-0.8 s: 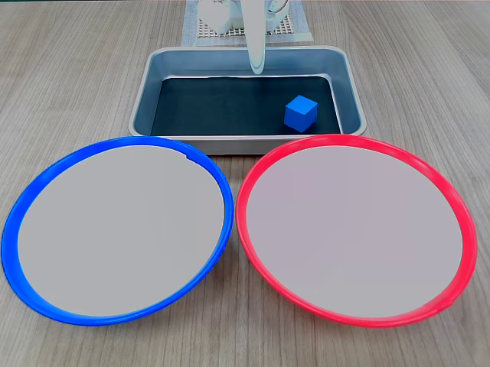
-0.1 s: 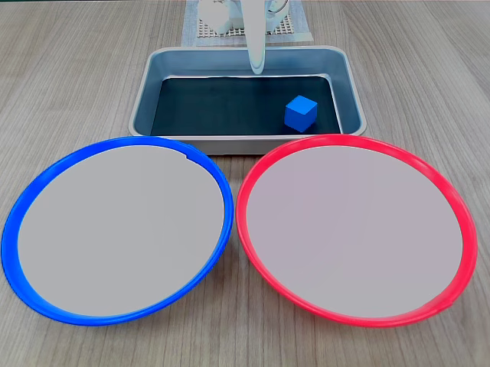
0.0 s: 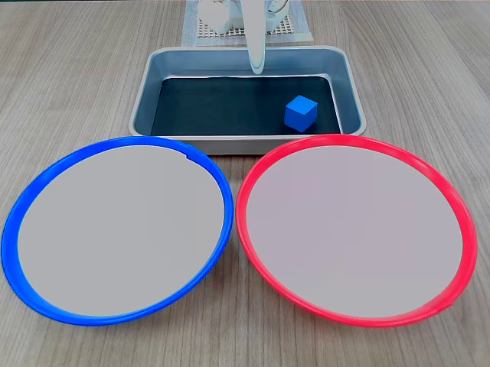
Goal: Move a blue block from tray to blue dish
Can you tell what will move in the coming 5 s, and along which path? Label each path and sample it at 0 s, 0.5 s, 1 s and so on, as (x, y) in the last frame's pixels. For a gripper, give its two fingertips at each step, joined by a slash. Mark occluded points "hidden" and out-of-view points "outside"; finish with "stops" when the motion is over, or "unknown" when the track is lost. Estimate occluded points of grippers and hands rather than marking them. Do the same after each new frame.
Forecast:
blue block: (301, 114) (301, 114) (301, 114) (301, 114) (301, 114) (296, 96) (292, 78) (244, 77) (173, 106) (134, 192) (129, 226)
white robot gripper: (258, 73)/(257, 68) (258, 73)/(257, 68) (227, 32)/(227, 24) (267, 48)/(294, 71) (288, 77)/(328, 103) (282, 74)/(317, 96) (276, 71)/(305, 88) (226, 79)/(253, 92) (154, 107)/(181, 121) (122, 179)/(143, 200) outside

